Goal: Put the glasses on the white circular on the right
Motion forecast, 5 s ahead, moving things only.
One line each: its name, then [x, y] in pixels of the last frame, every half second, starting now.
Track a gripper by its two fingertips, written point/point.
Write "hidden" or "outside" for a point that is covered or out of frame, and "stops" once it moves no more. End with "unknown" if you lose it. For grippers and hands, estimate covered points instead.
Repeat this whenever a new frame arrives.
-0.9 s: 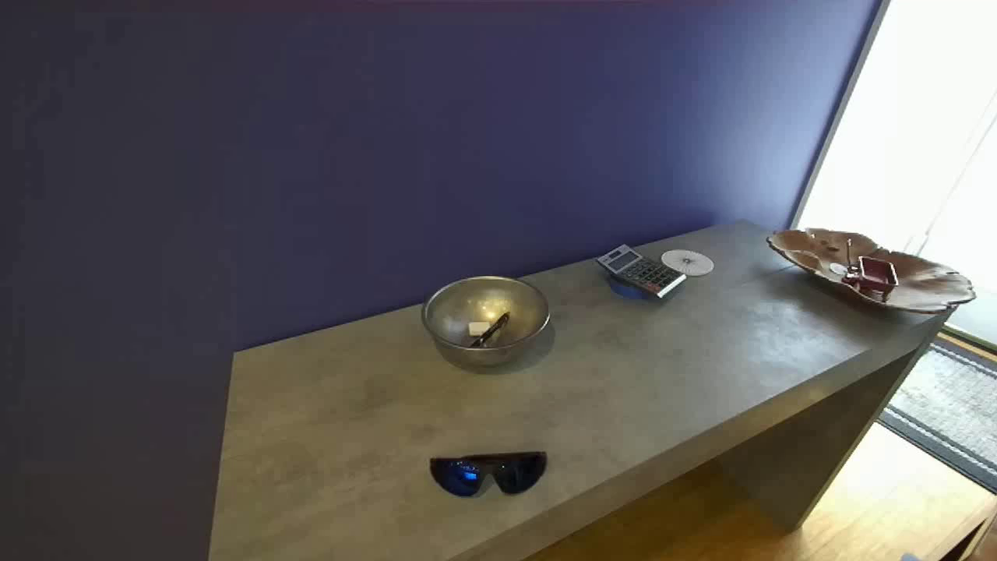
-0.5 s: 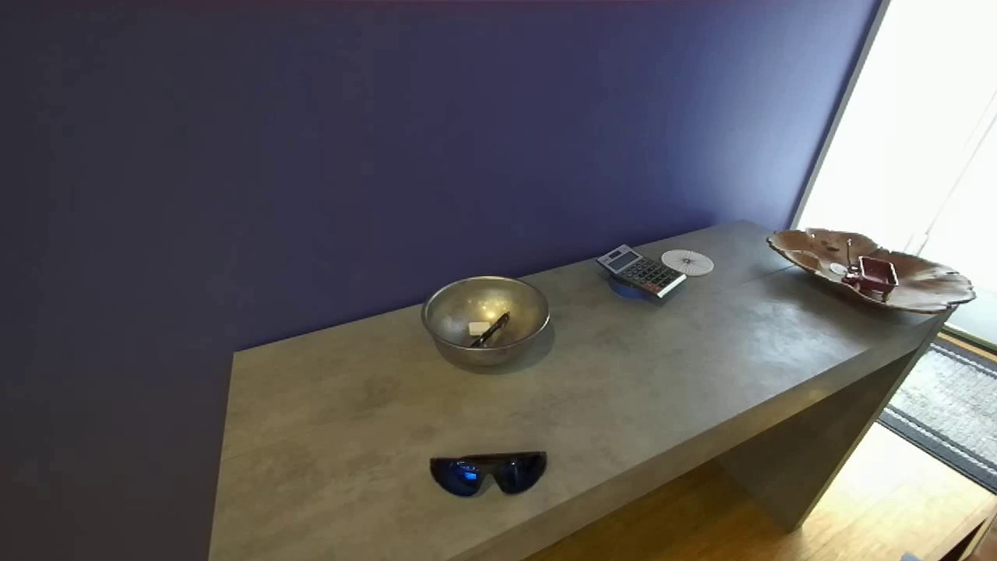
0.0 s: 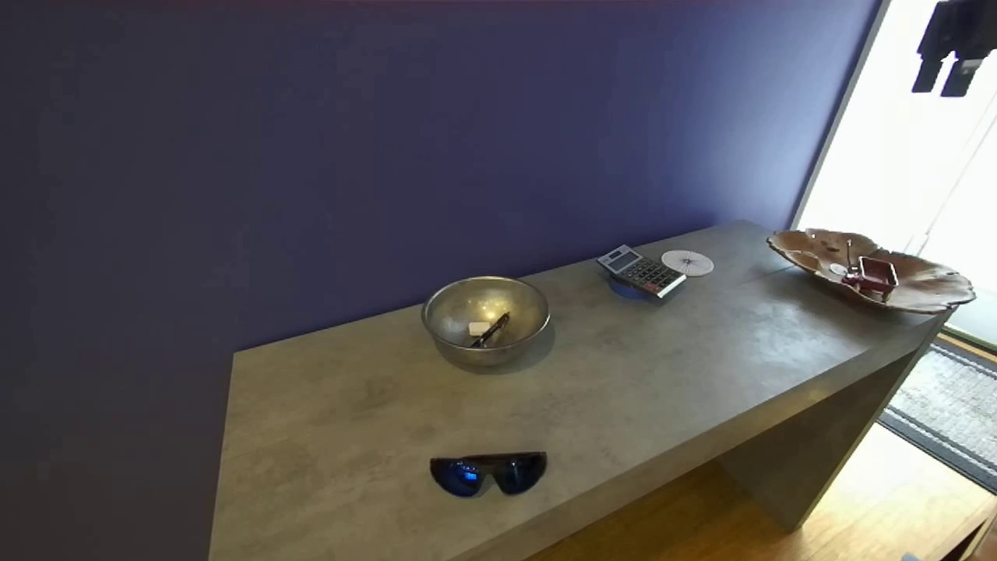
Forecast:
gripper: [924, 91]/[950, 96] [831, 152]/[877, 163] [789, 170]/[841, 183] [680, 264]/[753, 285] [633, 301]/[703, 323] [563, 355]/[615, 386] [525, 423]/[560, 461] [501, 431]/[521, 474] [493, 458]/[502, 493] [482, 456]/[489, 496] [475, 467]/[476, 478]

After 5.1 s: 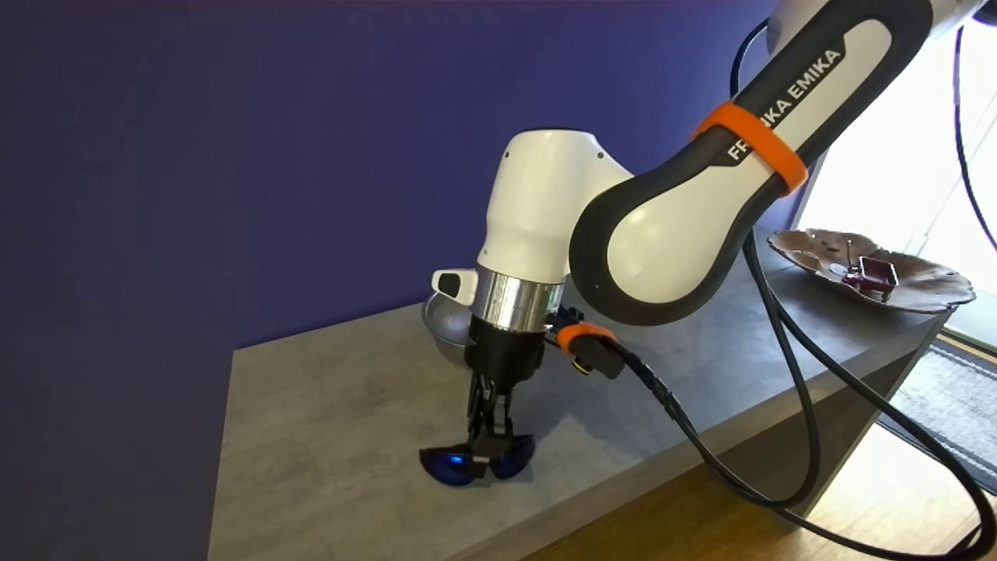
black sunglasses with blue lenses: [478, 460] [526, 420] [572, 384] [617, 349] [663, 315] [684, 258] [711, 225] [718, 239] [713, 246] [701, 249] [699, 254]
gripper: [473, 465]/[474, 473] [513, 435]/[514, 444] [570, 376]/[569, 383] [601, 330]/[598, 335] [659, 301]/[655, 305] [661, 254]/[656, 256] [694, 218]/[689, 218] [700, 230]/[695, 230] [697, 241]/[691, 241] [687, 243]/[682, 243] [686, 249]/[681, 249]

